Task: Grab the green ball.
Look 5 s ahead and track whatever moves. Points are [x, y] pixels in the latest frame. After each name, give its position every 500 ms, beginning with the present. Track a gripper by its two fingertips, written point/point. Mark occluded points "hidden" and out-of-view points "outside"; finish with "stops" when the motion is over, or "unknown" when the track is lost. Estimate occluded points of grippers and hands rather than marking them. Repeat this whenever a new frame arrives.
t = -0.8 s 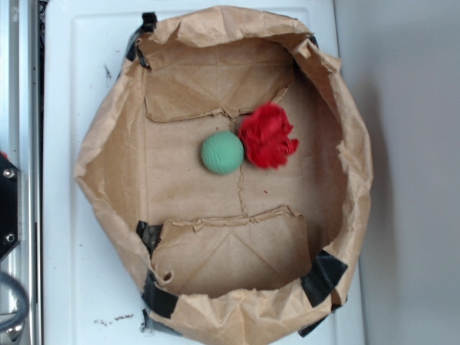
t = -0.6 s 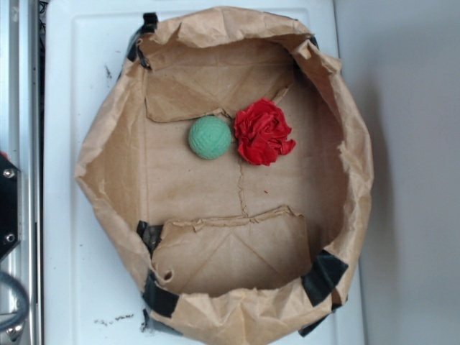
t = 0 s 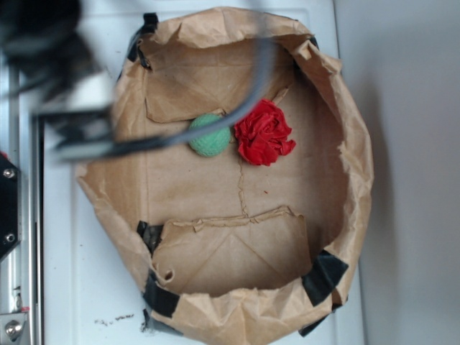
black robot gripper: outside outside outside outside [151, 135]/[211, 137] [133, 130]/[194, 130] [133, 132]/[194, 132] [162, 101]/[226, 103] [199, 78]/[261, 81] [208, 101]/[267, 103] [214, 128]/[272, 132]

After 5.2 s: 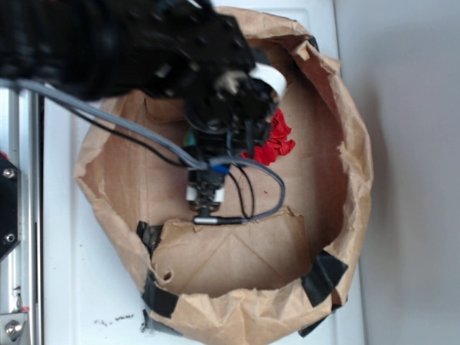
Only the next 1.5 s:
black robot gripper: [200, 129]/[259, 135] [170, 85]/[234, 87] [189, 95]/[250, 99] [200, 112]/[260, 115]

